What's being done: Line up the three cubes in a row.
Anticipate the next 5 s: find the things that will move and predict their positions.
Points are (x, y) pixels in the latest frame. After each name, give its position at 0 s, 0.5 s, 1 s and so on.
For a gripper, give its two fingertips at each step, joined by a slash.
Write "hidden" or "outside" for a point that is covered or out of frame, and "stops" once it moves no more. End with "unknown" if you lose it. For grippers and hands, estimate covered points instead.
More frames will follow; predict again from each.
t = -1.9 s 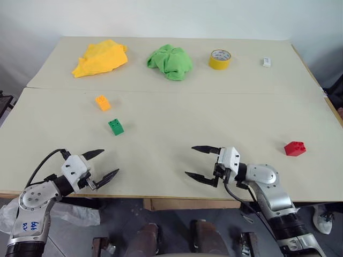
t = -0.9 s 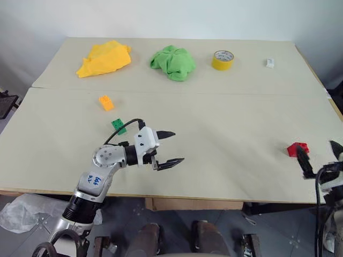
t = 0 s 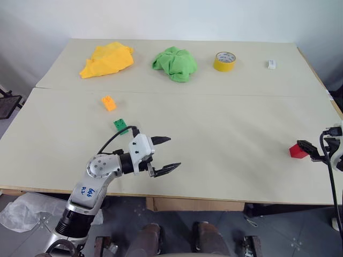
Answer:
red cube: (300, 151) (301, 152) (299, 152) (300, 152) (300, 150) (264, 149) (219, 147) (192, 146) (191, 146) (191, 146) (188, 146)
green cube: (121, 126) (122, 126) (120, 127) (120, 127) (121, 127) (119, 127) (118, 127) (117, 127) (116, 127) (118, 127) (113, 127)
orange cube: (109, 103) (110, 103) (108, 104) (108, 104) (109, 104) (107, 103) (105, 103) (103, 102) (103, 103) (105, 102) (99, 104)
left gripper: (171, 139)/(181, 163) (169, 140)/(179, 163) (169, 141)/(179, 165) (172, 141)/(181, 166) (172, 140)/(181, 165) (160, 144)/(170, 167) (145, 148)/(157, 171) (128, 149)/(142, 169) (75, 153)/(99, 165) (78, 140)/(99, 152) (106, 121)/(121, 134)
right gripper: (323, 138)/(297, 140) (318, 139)/(294, 141) (313, 139)/(290, 141) (311, 149)/(287, 150) (307, 149)/(291, 150) (268, 145)/(258, 151) (219, 141)/(215, 152) (191, 135)/(191, 154) (200, 123)/(198, 149) (213, 122)/(206, 146) (213, 125)/(205, 149)

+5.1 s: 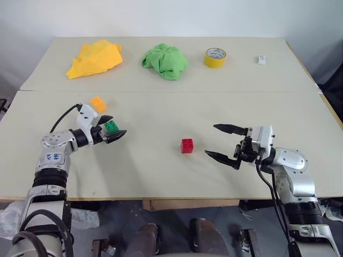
green cube: (111, 127) (113, 128) (149, 138) (165, 143) (164, 144) (161, 144) (161, 144) (165, 143) (162, 144) stops
orange cube: (98, 104) (100, 104) (102, 103) (107, 102) (107, 102) (103, 103) (103, 103) (109, 101) (105, 102) (108, 102) (109, 101)
left gripper: (113, 117)/(127, 130) (120, 124)/(125, 131) (157, 134)/(159, 143) (174, 140)/(173, 150) (172, 130)/(172, 145) (131, 115)/(141, 132) (63, 122)/(87, 129) (53, 127)/(79, 129) (88, 99)/(110, 102) (100, 99)/(120, 98) (103, 100)/(117, 97)
right gripper: (213, 126)/(204, 150) (217, 127)/(207, 152) (229, 131)/(218, 155) (236, 136)/(225, 160) (232, 137)/(222, 162) (225, 128)/(215, 153) (215, 118)/(206, 144) (208, 116)/(200, 143) (210, 117)/(200, 142) stops

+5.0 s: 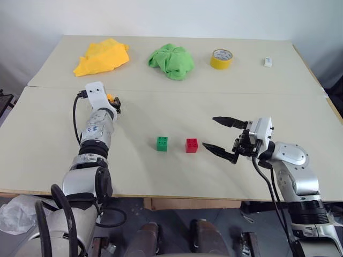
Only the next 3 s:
orange cube: (109, 101) (109, 103) (130, 131) (141, 142) (137, 141) stops
left gripper: (103, 100)/(117, 97) (102, 102)/(116, 100) (134, 124)/(138, 138) (146, 136)/(148, 148) (141, 135)/(143, 149) (131, 131)/(133, 153) (107, 119)/(110, 144)
right gripper: (212, 118)/(202, 142) (211, 119)/(201, 143) (220, 123)/(212, 150) (225, 129)/(214, 156) (225, 131)/(215, 158) (224, 130)/(217, 157) (225, 125)/(223, 155)

